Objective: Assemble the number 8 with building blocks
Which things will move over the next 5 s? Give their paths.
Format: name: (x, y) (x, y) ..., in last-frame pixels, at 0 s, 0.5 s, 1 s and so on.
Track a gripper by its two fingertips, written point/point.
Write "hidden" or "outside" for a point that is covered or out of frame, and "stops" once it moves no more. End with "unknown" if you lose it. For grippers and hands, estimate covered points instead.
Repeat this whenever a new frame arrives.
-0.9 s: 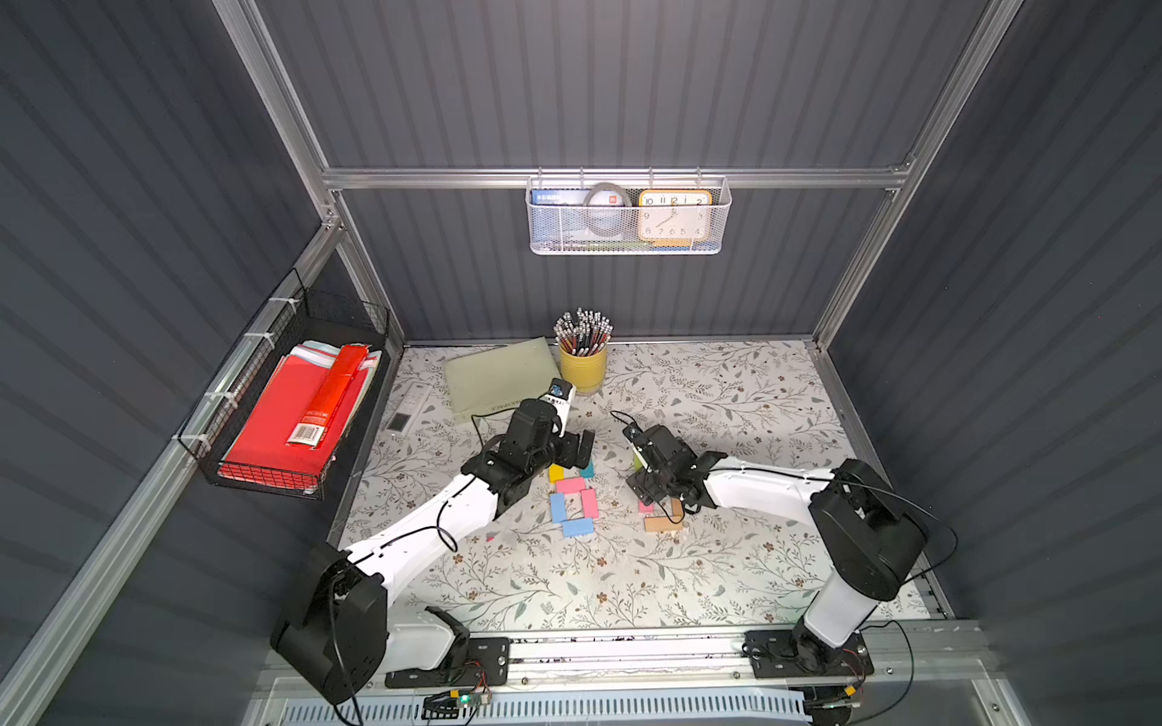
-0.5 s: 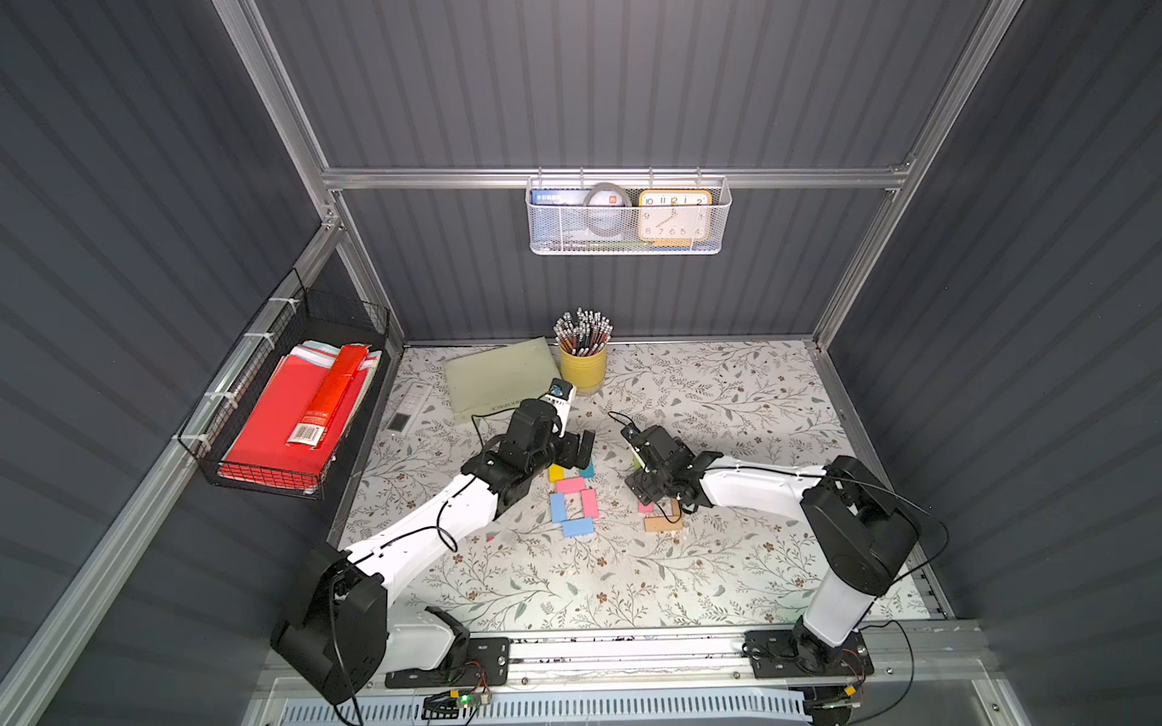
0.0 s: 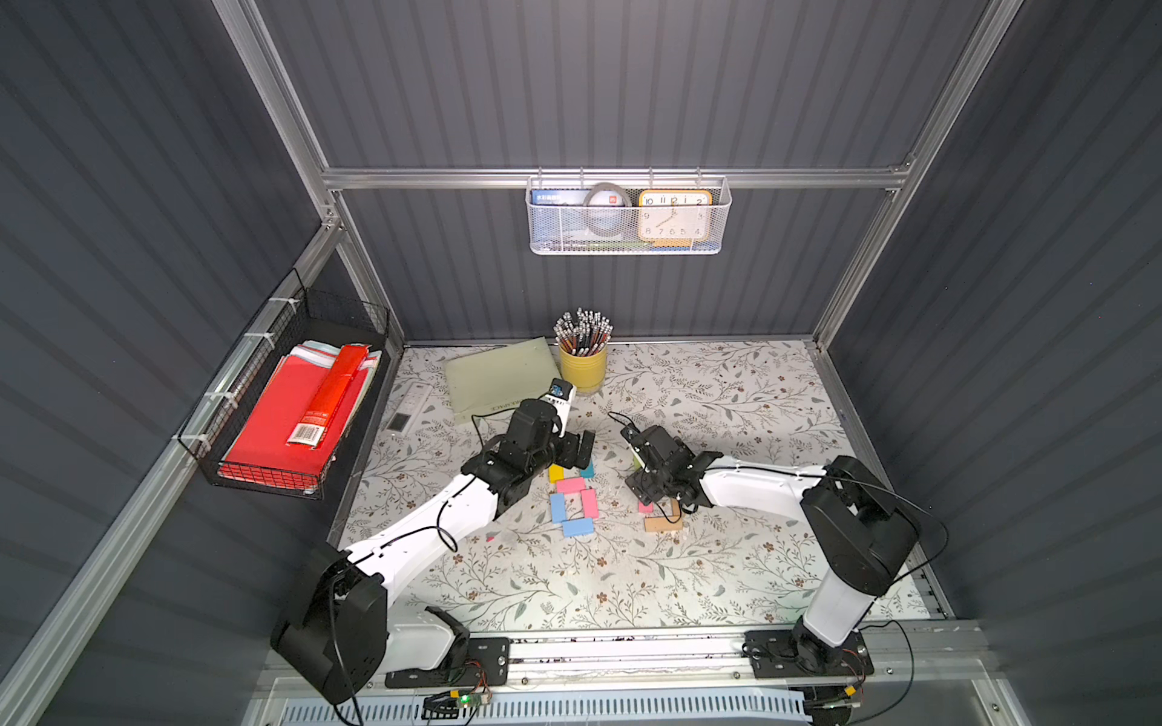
robot's left gripper: (551, 419)/(594, 434) (551, 419)/(594, 434) (551, 419)/(594, 434) (551, 419)/(594, 434) (551, 419)/(594, 434) (551, 419)/(594, 434) (551, 419)/(594, 434) (535, 414)/(579, 425) (459, 409)/(506, 404) (433, 437)/(477, 426) (433, 433)/(477, 423)
robot's right gripper: (637, 480)/(668, 452) (637, 480)/(669, 452) (636, 475)/(669, 448) (636, 475)/(669, 449) (637, 478)/(670, 452) (639, 477)/(671, 451) (640, 476)/(673, 450) (642, 435)/(682, 412) (722, 426)/(768, 422) (755, 439)/(800, 445) (753, 440)/(797, 444)

